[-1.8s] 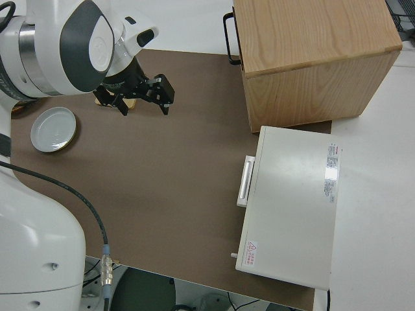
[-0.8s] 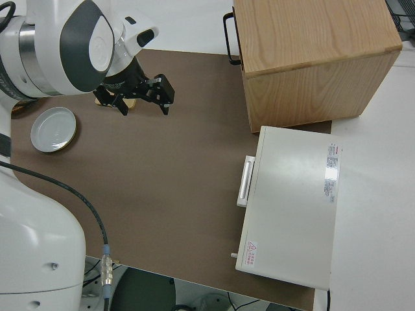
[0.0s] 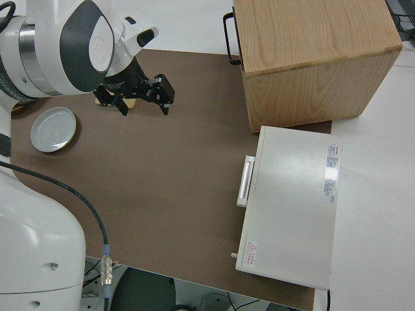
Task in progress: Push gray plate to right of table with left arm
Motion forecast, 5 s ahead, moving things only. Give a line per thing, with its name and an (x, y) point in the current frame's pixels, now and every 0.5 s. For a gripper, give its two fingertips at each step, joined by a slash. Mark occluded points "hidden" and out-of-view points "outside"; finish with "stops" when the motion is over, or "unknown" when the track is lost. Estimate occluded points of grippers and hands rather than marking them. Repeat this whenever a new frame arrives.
gray plate: (53, 130) (53, 130) (53, 130) (53, 130) (53, 130) (54, 130) (54, 130) (55, 130) (58, 130) (68, 135) (78, 140)
left gripper: outside outside outside (29, 132)/(3, 135) (32, 134)/(7, 137) (37, 136)/(15, 139) (41, 138)/(23, 140) (46, 139)/(32, 141) (42, 138)/(40, 139) (51, 143)/(49, 144) (60, 147)/(58, 149)

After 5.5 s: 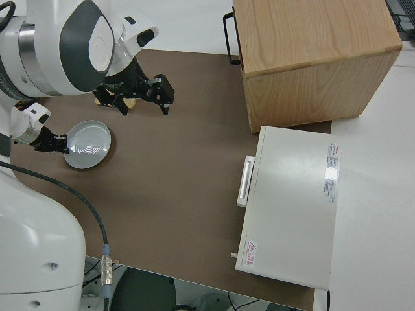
gray plate: (87, 144) (103, 154) (117, 161) (130, 166) (142, 171) (152, 174) (156, 173) stops
left gripper: (69, 152)/(67, 153) (83, 162)/(81, 163) (97, 170)/(95, 172) (110, 176)/(108, 178) (123, 181)/(121, 183) (133, 185)/(131, 187) (136, 184)/(132, 188) (136, 180)/(127, 184) (128, 167)/(110, 173) (119, 155)/(93, 162) (92, 138)/(62, 144)

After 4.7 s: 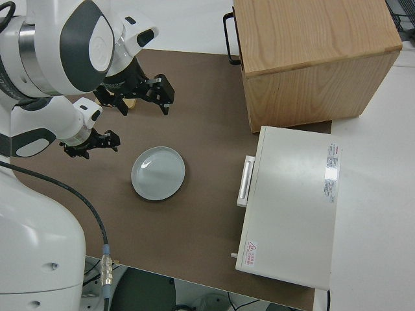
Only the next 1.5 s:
left gripper: (117, 151)/(88, 159) (80, 131)/(50, 136) outside outside

